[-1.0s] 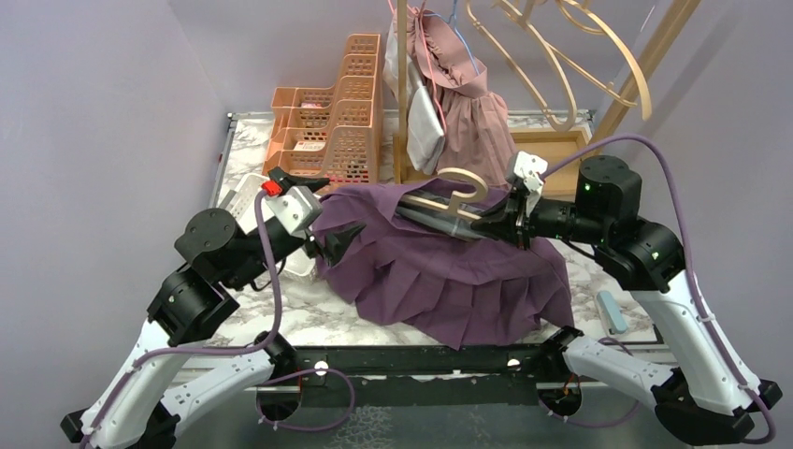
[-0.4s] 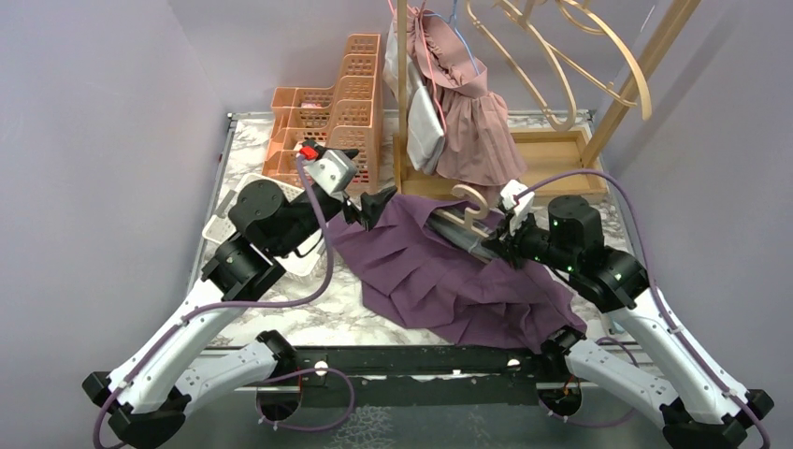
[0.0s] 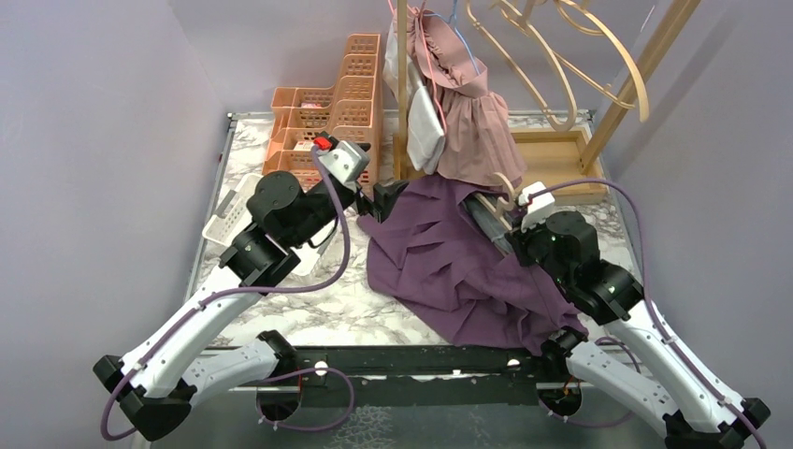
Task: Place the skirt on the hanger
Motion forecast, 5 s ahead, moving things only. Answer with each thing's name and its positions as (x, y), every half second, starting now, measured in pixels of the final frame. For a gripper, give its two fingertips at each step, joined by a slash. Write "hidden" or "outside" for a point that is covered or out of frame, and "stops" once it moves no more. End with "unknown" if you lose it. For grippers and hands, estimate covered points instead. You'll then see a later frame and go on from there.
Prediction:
purple pleated skirt: (461, 265) (486, 257) (527, 246) (549, 241) (532, 242) (519, 222) (521, 203) (512, 201) (492, 176) (484, 140) (489, 111)
wooden skirt hanger: (499, 207) (539, 194) (586, 181) (589, 177) (543, 172) (545, 147) (561, 130) (538, 122) (513, 85) (498, 42) (496, 17)
pink ruffled skirt: (468, 107) (481, 98) (489, 96) (474, 109) (449, 116) (443, 114) (452, 113) (446, 110) (433, 107) (433, 102) (443, 104)
curved wooden hanger: (529, 58) (530, 58) (533, 58) (525, 58) (518, 61) (539, 62) (549, 60) (538, 53) (538, 46) (544, 52) (547, 57)
robot's left gripper: (373, 146)/(408, 178) (392, 134)/(425, 167) (412, 113)/(444, 142) (419, 99)/(452, 128) (410, 105)/(444, 135) (394, 114)/(430, 146) (387, 128)/(423, 157) (386, 131)/(422, 161) (377, 137)/(413, 167) (367, 163)/(402, 190) (371, 226)/(401, 235)
robot's right gripper: (510, 231)/(511, 230) (538, 220)/(539, 219) (580, 210)/(582, 210) (592, 202)/(594, 201) (540, 205)/(542, 204) (538, 166)/(540, 166) (565, 154)/(567, 154) (527, 158)/(528, 157) (518, 114)/(519, 114) (490, 83)/(491, 83) (499, 40)/(500, 40)

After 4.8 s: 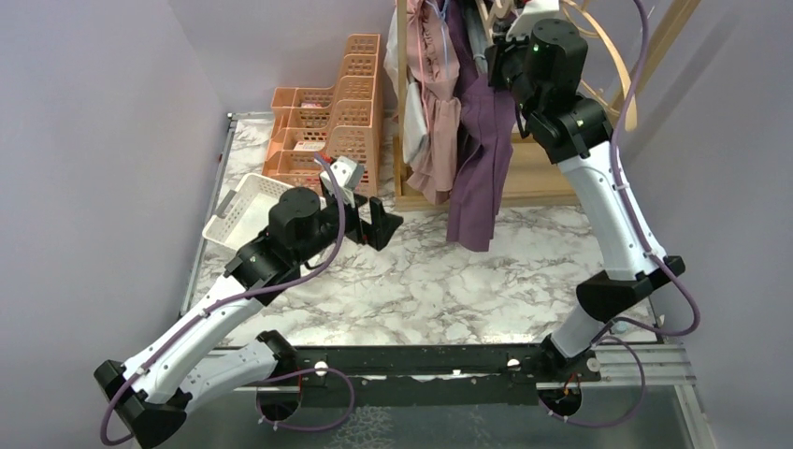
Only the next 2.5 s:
purple pleated skirt: (480, 120) (499, 99) (505, 111) stops
pink ruffled skirt: (432, 99) (456, 109) (454, 112) (448, 112) stops
white garment: (408, 89) (423, 105) (420, 103) stops
curved wooden hanger: (595, 57) (580, 56) (581, 57) (579, 60) (579, 61) (589, 58)
robot's left gripper: (369, 199)/(402, 217) (376, 233)/(407, 239) (379, 235)/(409, 241) (355, 219)/(389, 222) (308, 209)/(348, 214) (253, 210)/(297, 213)
robot's right gripper: (491, 49)/(493, 49) (496, 38)/(498, 38) (484, 31)/(503, 31) (533, 54)/(565, 51) (543, 213)/(578, 214) (555, 241)/(593, 247)

